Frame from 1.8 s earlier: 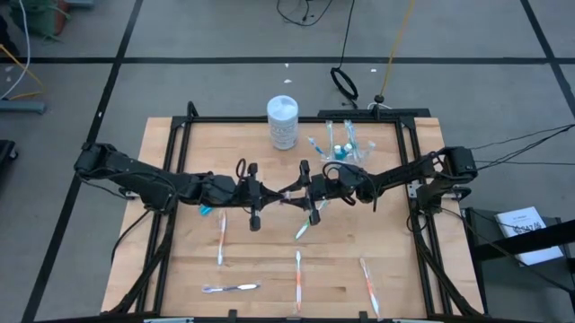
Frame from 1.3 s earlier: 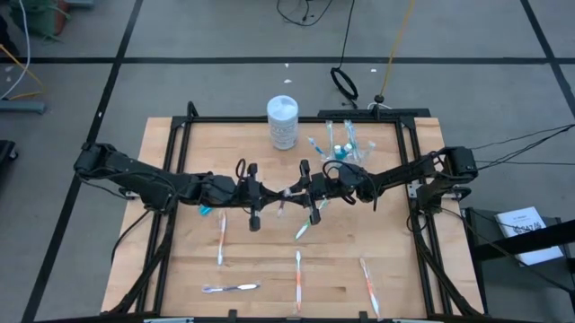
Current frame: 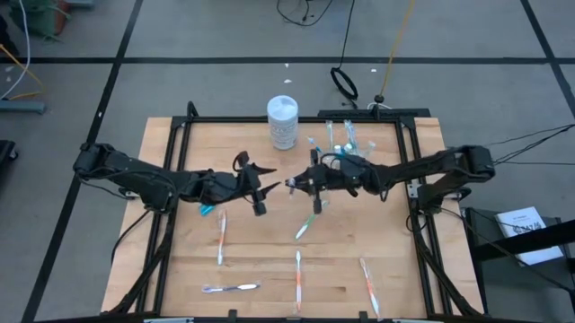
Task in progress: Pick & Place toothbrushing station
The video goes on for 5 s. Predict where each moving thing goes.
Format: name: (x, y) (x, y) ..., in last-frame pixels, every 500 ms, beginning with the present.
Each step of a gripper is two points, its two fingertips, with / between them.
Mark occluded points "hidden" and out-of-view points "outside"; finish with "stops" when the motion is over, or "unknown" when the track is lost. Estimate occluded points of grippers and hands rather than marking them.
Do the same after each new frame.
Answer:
purple and white toothbrush: (291, 188) (309, 167) (327, 145) (326, 147) stops
orange and white toothbrush: (369, 287) (369, 287) (369, 287) (369, 287) (369, 287) (369, 287) (369, 287) (369, 287) (369, 285) (366, 277) (362, 212)
robot's right gripper: (287, 181)/(287, 181) (316, 135)/(317, 135) (321, 138)/(322, 137) (323, 143)/(325, 141) (322, 142)/(326, 136) (323, 173)/(326, 166) (346, 244)/(349, 240) (371, 279)/(378, 277) (362, 270)/(368, 267) (361, 266)/(362, 265) (341, 212)/(342, 212)

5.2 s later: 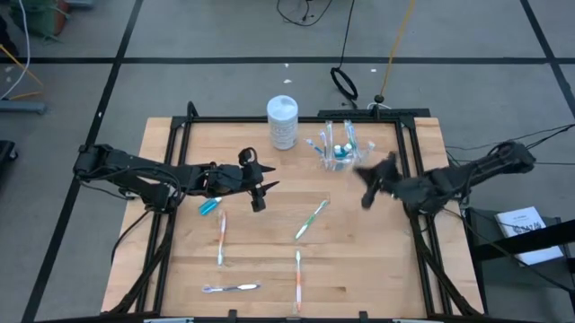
orange and white toothbrush: (361, 171) (367, 144) (364, 148) (362, 152) stops
robot's left gripper: (276, 169)/(279, 181) (276, 166)/(279, 178) (276, 166)/(280, 177) (276, 167)/(280, 179) (276, 176)/(280, 187) (287, 191)/(289, 201) (285, 201)/(287, 211) (237, 198)/(241, 209) (214, 214)/(221, 221) (219, 221)/(222, 231) (228, 238)/(221, 248)
robot's right gripper: (354, 168)/(354, 168) (369, 132)/(369, 132) (364, 144)/(364, 144) (360, 149)/(362, 148) (357, 151)/(363, 145) (344, 175)/(347, 169) (336, 185)/(337, 178) (311, 219)/(310, 211) (311, 235)/(311, 228) stops

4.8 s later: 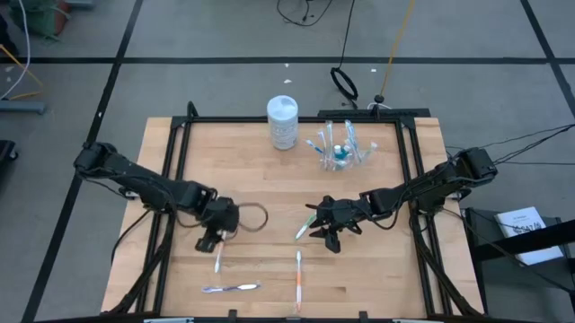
orange and white toothbrush: (221, 246) (221, 246) (221, 246) (240, 251) (277, 233) (310, 214) (314, 209) (313, 197) (308, 189) (330, 171) (353, 153)
robot's left gripper: (226, 229)/(221, 240) (227, 252)/(217, 259) (226, 252)/(217, 257) (239, 251)/(239, 252) (297, 235)/(296, 236) (315, 210)/(314, 211) (315, 208)/(315, 209) (315, 193)/(315, 196) (312, 185)/(312, 188) (311, 173)/(312, 186) (306, 173)/(308, 187)
robot's right gripper: (310, 235)/(310, 228) (309, 232)/(309, 225) (308, 231)/(308, 224) (298, 214)/(297, 206) (314, 213)/(314, 204) (309, 205)/(310, 196) (302, 201)/(303, 196) (307, 192)/(308, 189) (316, 189)/(316, 187) (318, 178)/(319, 176) (352, 155)/(353, 154)

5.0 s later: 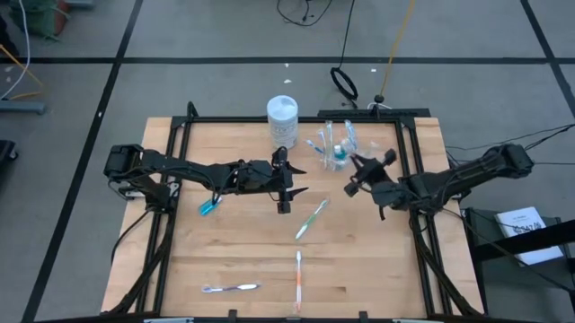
orange and white toothbrush: (353, 153) (361, 149) (365, 145) stops
green and white toothbrush: (311, 219) (311, 219) (311, 219) (311, 219) (311, 219) (311, 219) (311, 219) (311, 219) (311, 219) (310, 217) (302, 196)
robot's left gripper: (306, 173)/(308, 187) (307, 172)/(309, 187) (308, 166)/(310, 181) (308, 163)/(310, 177) (307, 163)/(310, 177) (300, 179)/(302, 193) (306, 202)/(309, 213) (302, 212)/(304, 219) (309, 217)/(309, 219) (305, 217)/(307, 227) (299, 202)/(300, 203)
robot's right gripper: (352, 155)/(353, 154) (360, 148)/(362, 147) (361, 148)/(362, 147) (362, 151)/(364, 150) (361, 149)/(366, 146) (360, 139)/(368, 133) (331, 155)/(338, 146) (329, 159)/(336, 149) (329, 159)/(335, 150) (329, 159)/(335, 150) (323, 187)/(324, 175)

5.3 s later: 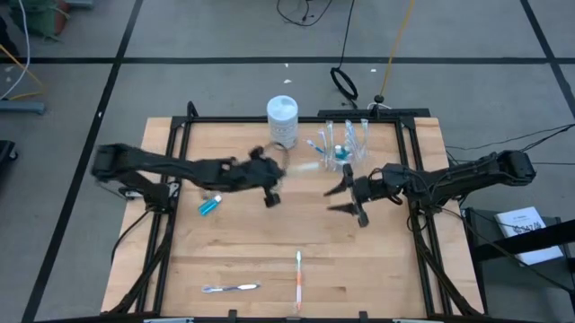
green and white toothbrush: (293, 170) (284, 181) (288, 182) (287, 184) (299, 173) (311, 161) (323, 150) stops
robot's left gripper: (287, 174)/(287, 175) (280, 184)/(280, 184) (287, 186)/(287, 186) (287, 186)/(287, 187) (287, 185)/(287, 186) (286, 176)/(287, 184) (283, 177)/(286, 189) (283, 178)/(285, 188) (283, 178)/(285, 188) (282, 179)/(285, 189) (279, 184)/(282, 194)
robot's right gripper: (327, 207)/(324, 195) (313, 192)/(312, 181) (294, 187)/(294, 178) (293, 186)/(294, 176) (287, 176)/(288, 170) (288, 176)/(288, 175) (318, 144)/(319, 144) (318, 148)/(319, 147) (322, 148)/(324, 147) (324, 147)/(329, 142) (330, 161)/(335, 154)

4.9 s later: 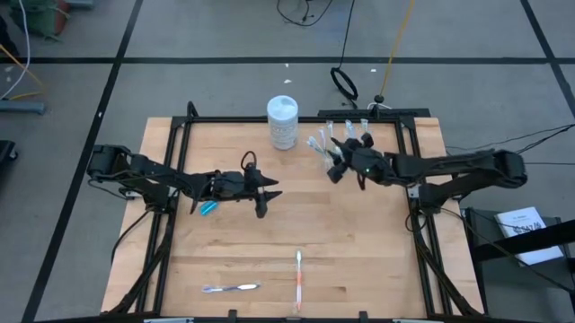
orange and white toothbrush: (298, 282) (298, 282) (298, 282) (298, 282) (273, 282) (274, 284) (276, 284) (283, 260) (289, 235) (301, 227) (330, 191)
robot's left gripper: (279, 183)/(282, 192) (279, 186)/(282, 196) (278, 187)/(280, 197) (277, 189)/(279, 198) (276, 195)/(277, 205) (274, 251)/(266, 261) (277, 263)/(269, 272) (280, 247)/(280, 247) (286, 235)/(286, 236) (289, 221)/(286, 229) (276, 197)/(275, 212)
robot's right gripper: (329, 151)/(336, 144) (312, 195)/(313, 186) (299, 251)/(301, 245) (296, 270)/(300, 266) (291, 263)/(295, 260) (292, 265)/(296, 261) (293, 265)/(297, 261) (293, 262)/(295, 256) (288, 241)/(289, 236) (293, 232)/(293, 231) (322, 186)/(323, 185)

